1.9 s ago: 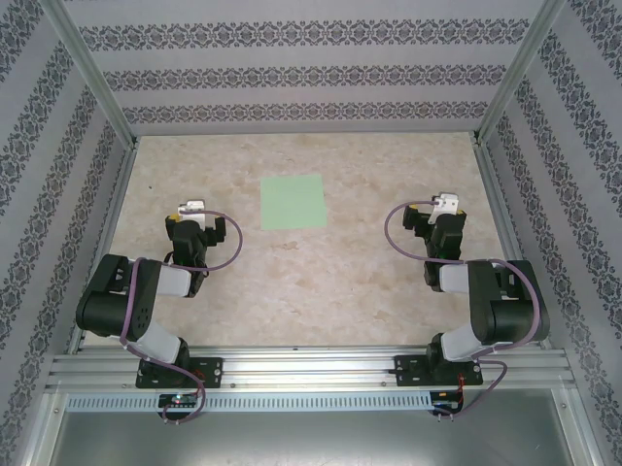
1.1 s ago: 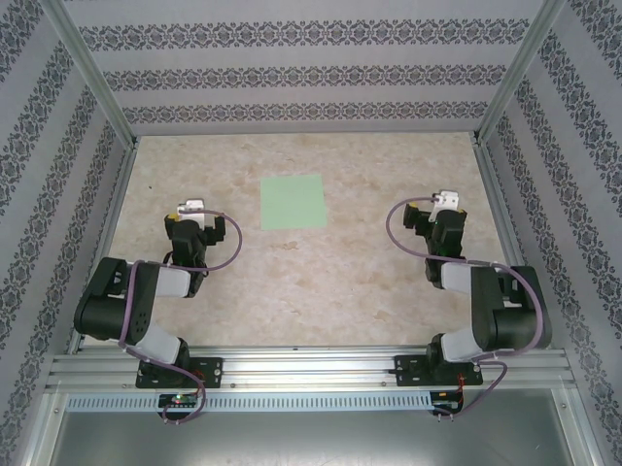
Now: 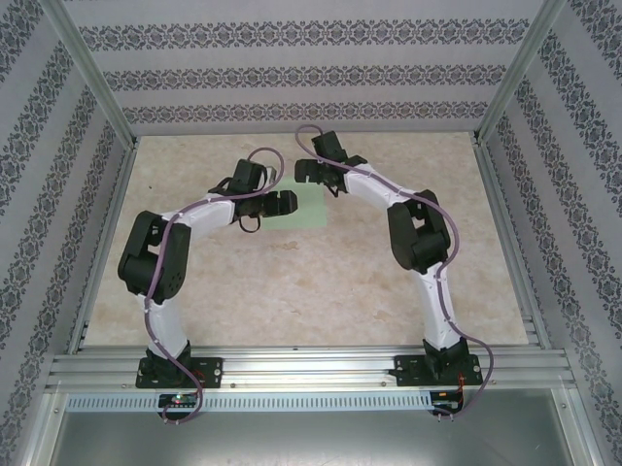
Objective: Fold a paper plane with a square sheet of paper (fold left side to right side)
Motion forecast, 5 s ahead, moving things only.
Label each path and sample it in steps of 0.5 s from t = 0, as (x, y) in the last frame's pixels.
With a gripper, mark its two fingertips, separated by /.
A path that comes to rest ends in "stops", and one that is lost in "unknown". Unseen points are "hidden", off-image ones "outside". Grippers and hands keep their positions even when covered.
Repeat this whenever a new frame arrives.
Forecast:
light green paper sheet: (293, 201) (293, 201) (293, 201) (292, 201) (289, 202) (293, 200) (311, 183) (313, 173) (311, 172) (314, 189) (309, 232)
robot's left gripper: (271, 208)/(293, 204) (270, 218)/(292, 213) (269, 222)/(292, 216) (269, 222)/(292, 216) (270, 221)/(293, 216) (268, 215)/(292, 210) (251, 191)/(275, 185) (272, 175)/(284, 172) (280, 171)/(285, 169) (285, 180)/(285, 180) (285, 231)/(285, 231)
robot's right gripper: (302, 172)/(331, 174) (296, 182)/(325, 183) (292, 188)/(321, 189) (291, 191)/(318, 192) (291, 202)/(306, 202) (295, 208)/(301, 208) (314, 183)/(318, 184) (320, 173)/(321, 173) (317, 176)/(319, 176) (321, 184)/(328, 186) (343, 206)/(361, 211)

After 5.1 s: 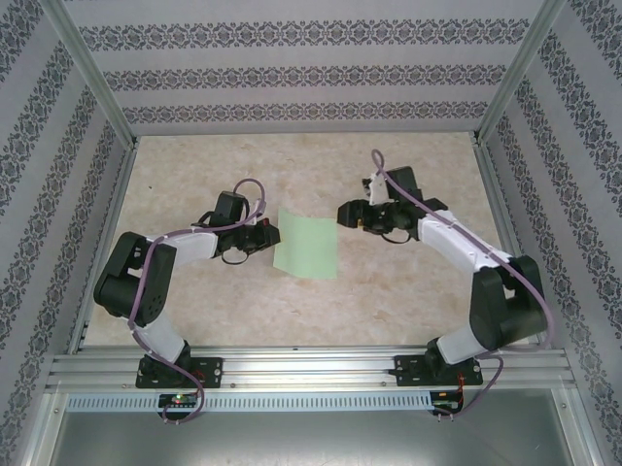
light green paper sheet: (306, 247) (305, 247) (312, 246) (315, 245) (316, 244) (317, 244) (317, 244) (319, 245) stops
robot's left gripper: (281, 239)/(282, 239) (276, 243)/(280, 242) (290, 241)/(299, 238) (300, 242)/(310, 239) (303, 242)/(312, 239) (303, 242)/(312, 239) (303, 242)/(313, 238) (292, 234)/(306, 230) (297, 242)/(313, 238) (300, 245)/(315, 243) (301, 245)/(316, 242)
robot's right gripper: (336, 219)/(351, 223) (323, 241)/(335, 245) (323, 241)/(335, 245) (322, 223)/(334, 231) (308, 220)/(318, 228) (311, 224)/(313, 226) (309, 226)/(309, 227) (325, 230)/(325, 230) (331, 231)/(331, 231) (333, 228)/(340, 232) (342, 228)/(350, 231)

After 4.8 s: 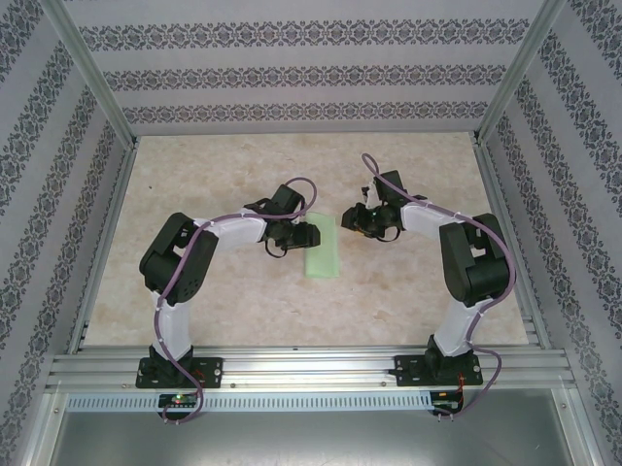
robot's right gripper: (341, 225)/(350, 229) (342, 227)/(350, 231) (342, 229)/(351, 233) (340, 230)/(348, 234) (336, 233)/(341, 235) (332, 238)/(336, 240) (332, 239)/(336, 240) (337, 232)/(341, 234) (332, 238)/(336, 240) (331, 243)/(334, 244) (332, 244)/(335, 245)

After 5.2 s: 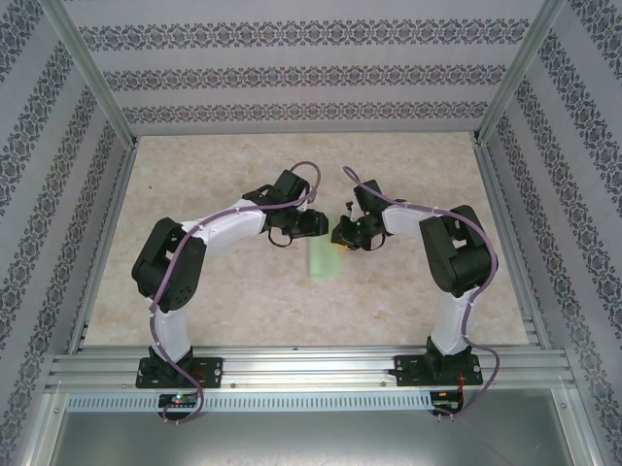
robot's left gripper: (311, 233)/(324, 231) (317, 244)/(326, 242) (309, 249)/(317, 247) (309, 249)/(318, 247) (309, 249)/(318, 248) (308, 253)/(317, 253) (309, 265)/(317, 266) (310, 274)/(318, 276) (311, 274)/(316, 275) (316, 264)/(322, 264) (317, 263)/(323, 263)
robot's right gripper: (332, 244)/(335, 245) (332, 243)/(335, 245) (332, 244)/(335, 245) (325, 227)/(328, 228) (316, 226)/(319, 228) (318, 227)/(320, 228) (317, 227)/(320, 228) (317, 227)/(320, 228) (317, 227)/(320, 228) (317, 227)/(320, 228) (325, 210)/(334, 216)

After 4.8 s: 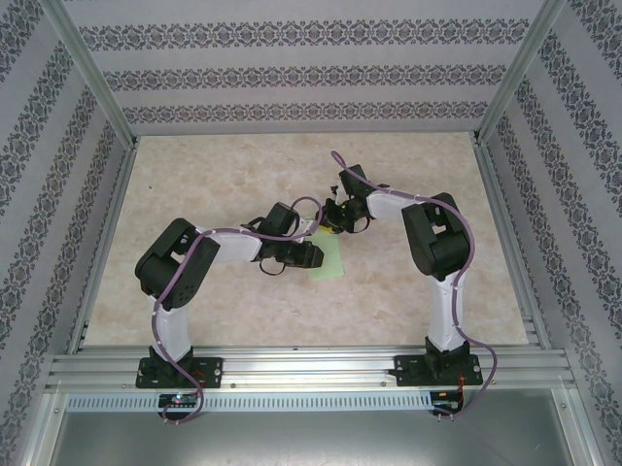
robot's left gripper: (317, 263)/(323, 263) (317, 263)/(323, 263) (316, 262)/(323, 262) (318, 256)/(326, 255) (317, 244)/(325, 244) (313, 244)/(321, 243) (309, 230)/(318, 230) (307, 216)/(316, 215) (297, 209)/(308, 208) (288, 210)/(299, 209) (307, 240)/(316, 238)
robot's right gripper: (316, 225)/(320, 227) (340, 219)/(345, 222) (335, 266)/(338, 268) (338, 271)/(341, 273) (338, 271)/(341, 273) (338, 272)/(342, 273) (338, 272)/(341, 273) (338, 272)/(341, 273) (336, 270)/(341, 272) (337, 246)/(347, 249) (330, 258)/(336, 260)

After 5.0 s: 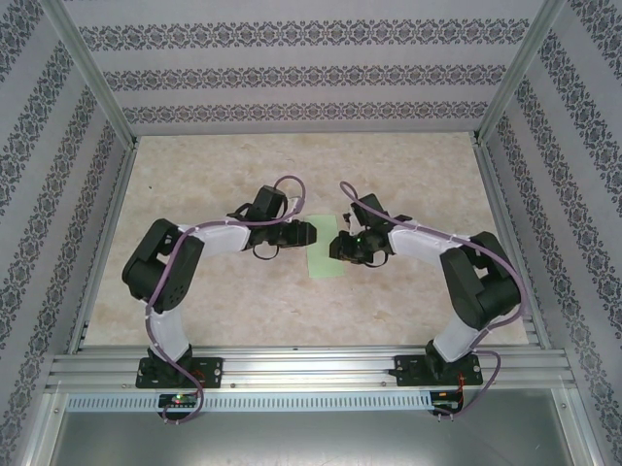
robot's left gripper: (306, 240)/(316, 238) (311, 238)/(320, 236) (310, 236)/(319, 235) (309, 227)/(320, 226) (309, 216)/(321, 215) (299, 208)/(312, 206) (298, 225)/(309, 224) (307, 252)/(318, 249) (309, 253)/(319, 250) (308, 257)/(318, 255) (307, 258)/(318, 256)
robot's right gripper: (331, 256)/(337, 258) (331, 266)/(336, 268) (332, 266)/(337, 268) (333, 267)/(337, 268) (332, 266)/(337, 268) (330, 264)/(338, 266) (340, 234)/(351, 237) (341, 240)/(352, 243) (343, 244)/(353, 247) (344, 246)/(354, 249) (344, 252)/(355, 255)

